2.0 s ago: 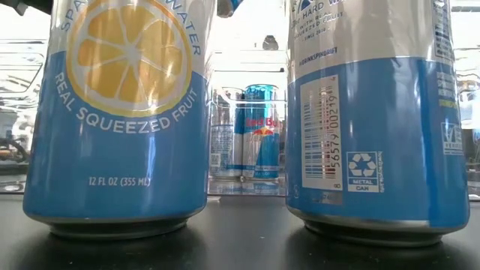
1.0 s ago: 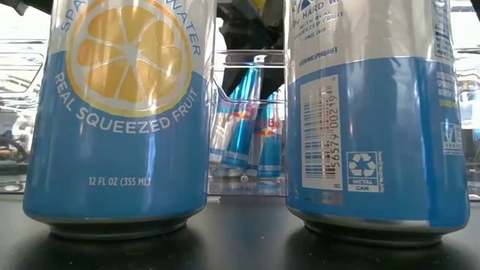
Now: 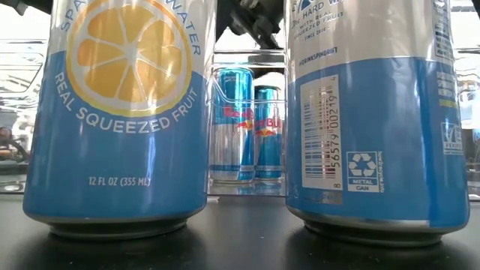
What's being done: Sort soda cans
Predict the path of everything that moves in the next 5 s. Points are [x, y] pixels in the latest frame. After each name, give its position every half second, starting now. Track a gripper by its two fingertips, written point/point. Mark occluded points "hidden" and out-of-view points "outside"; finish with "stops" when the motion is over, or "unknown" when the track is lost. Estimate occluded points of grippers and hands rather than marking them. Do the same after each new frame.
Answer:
robot's left gripper: [155, 58]/[164, 34] [155, 58]/[165, 34] [155, 58]/[164, 35] [155, 56]/[164, 37] [167, 15]/outside [167, 16]/outside [176, 16]/outside stops
robot's right gripper: [197, 69]/[228, 94] [239, 1]/[267, 31] outside outside outside outside outside outside outside outside outside

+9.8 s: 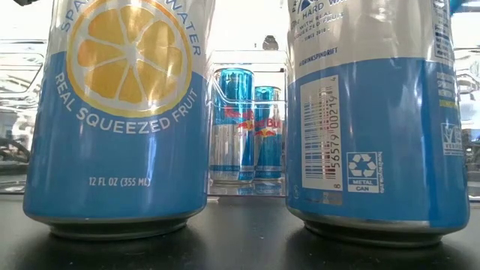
slim blue Red Bull can: [454, 3] hidden hidden hidden [283, 82] [284, 107] [284, 127] stops
robot's right gripper: outside outside outside [300, 5]/[315, 24] [275, 57]/[292, 67] [274, 92]/[290, 95] [275, 107]/[292, 112] [275, 101]/[296, 108] [276, 101]/[297, 108] [273, 82]/[293, 92] [284, 43]/[306, 56]

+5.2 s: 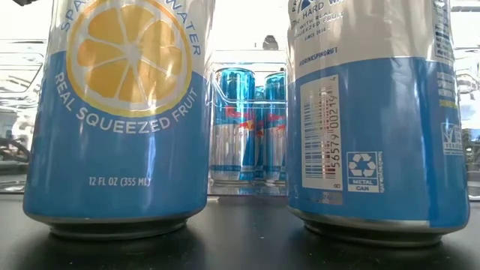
blue and white Spindrift can: [374, 113] [374, 113] [374, 113] [374, 113] [374, 113] [374, 113] [374, 113] [375, 112] [375, 111] [377, 83] [379, 40]
robot's right gripper: [293, 13]/[320, 32] outside outside outside outside outside outside [293, 10]/[395, 71] [312, 43]/[390, 84] outside outside

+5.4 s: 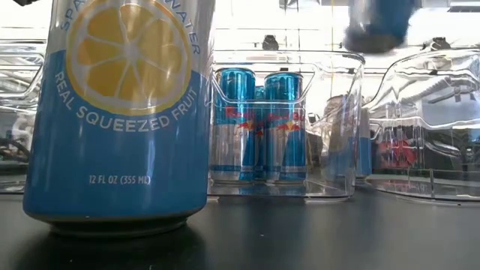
blue and white Spindrift can: [381, 9] [416, 70] [408, 114] [396, 137] stops
robot's left gripper: [175, 21]/outside [175, 21]/outside [175, 21]/outside [175, 21]/outside [175, 22]/outside [156, 5]/outside [111, 36]/[133, 2] outside outside outside outside
robot's right gripper: outside [420, 62]/[450, 73] [388, 102]/[410, 108] [378, 124]/[402, 129] [372, 114]/[401, 122] [374, 69]/[403, 78] [395, 50]/[418, 66] [407, 38]/[427, 59] [440, 9]/[475, 45] outside outside

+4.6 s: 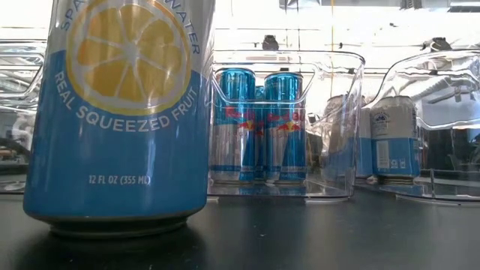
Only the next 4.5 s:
robot's left gripper: outside outside outside outside outside outside outside outside outside [50, 39]/[75, 28]

